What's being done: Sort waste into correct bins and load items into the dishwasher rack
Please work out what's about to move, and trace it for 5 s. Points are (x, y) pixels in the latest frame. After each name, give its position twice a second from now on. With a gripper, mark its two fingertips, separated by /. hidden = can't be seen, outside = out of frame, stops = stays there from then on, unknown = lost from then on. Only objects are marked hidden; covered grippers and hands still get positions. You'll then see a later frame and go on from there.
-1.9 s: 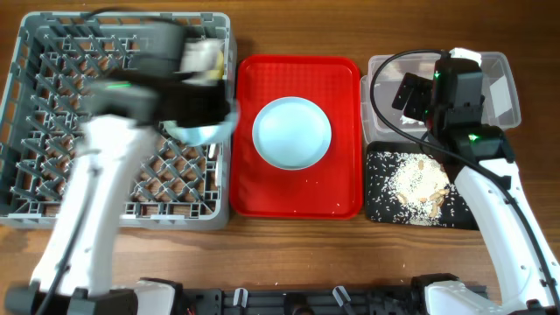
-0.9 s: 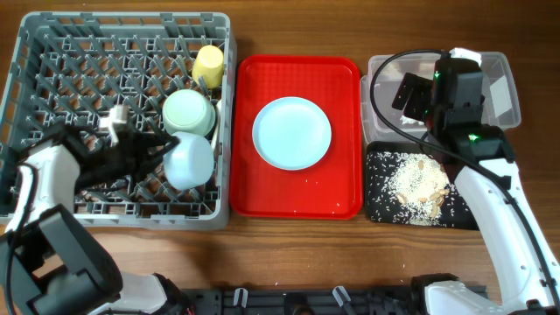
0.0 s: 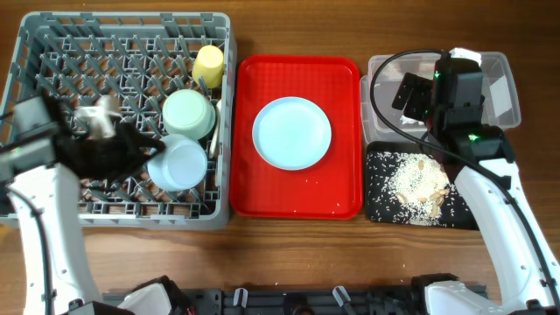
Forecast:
robot's left gripper: (164, 146)/(164, 146) (170, 147)/(171, 147) (150, 141)/(150, 141) (151, 193)/(151, 193) (160, 172)/(161, 171) (162, 158)/(164, 157) (207, 146)/(210, 144) (187, 123)/(196, 120) (265, 137)/(301, 134) (264, 129)/(278, 128) (251, 135)/(260, 134)

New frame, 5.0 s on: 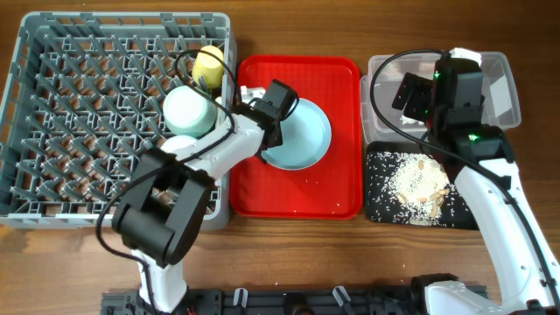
light blue plate: (292, 133) (291, 119) (217, 42) (114, 49) (127, 63) (145, 67) (150, 70) (141, 70) (133, 70) (130, 70) (129, 70)
robot's left gripper: (250, 134)/(259, 133) (282, 148)/(282, 148) (163, 56)/(163, 56) (80, 51)/(80, 51) (99, 48)/(99, 48) (128, 53)/(128, 53) (133, 67)/(147, 71) (136, 63)/(159, 63) (147, 68)/(188, 53) (152, 66)/(192, 52) (219, 104)/(219, 104)

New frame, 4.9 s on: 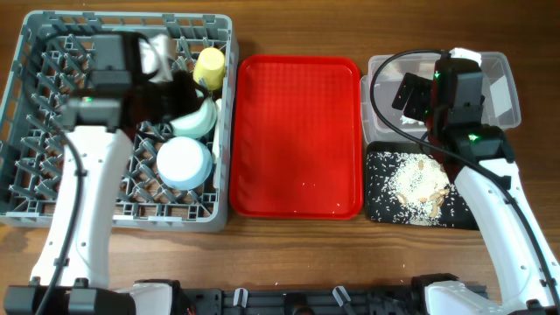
robot's left gripper: (197, 94)/(204, 91) (222, 132)/(228, 131) (217, 129)/(223, 128) (221, 128)/(225, 127) (212, 109)/(226, 107) (222, 110)/(224, 110) (222, 111)/(223, 111) (221, 114)/(226, 114) (176, 64)/(227, 53) stops
robot's right gripper: (409, 82)/(456, 95) (409, 82)/(456, 95) (409, 82)/(456, 95) (409, 82)/(456, 95) (409, 82)/(456, 95) (409, 82)/(456, 95) (409, 82)/(456, 95) (409, 82)/(456, 95) (409, 82)/(456, 95) (409, 82)/(456, 95) (435, 85)/(486, 102)

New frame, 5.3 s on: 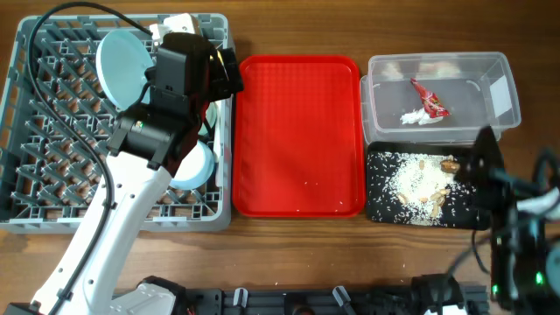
robot's left gripper: (177, 66)/(227, 55) (177, 67)/(227, 55) (177, 66)/(227, 55) (177, 66)/(227, 55) (164, 78)/(217, 66) (110, 165)/(153, 146) (125, 160)/(163, 153) (138, 169)/(182, 164) stops
robot's right gripper: (487, 127)/(543, 146) (419, 153)/(472, 149) (389, 164)/(438, 156) stops

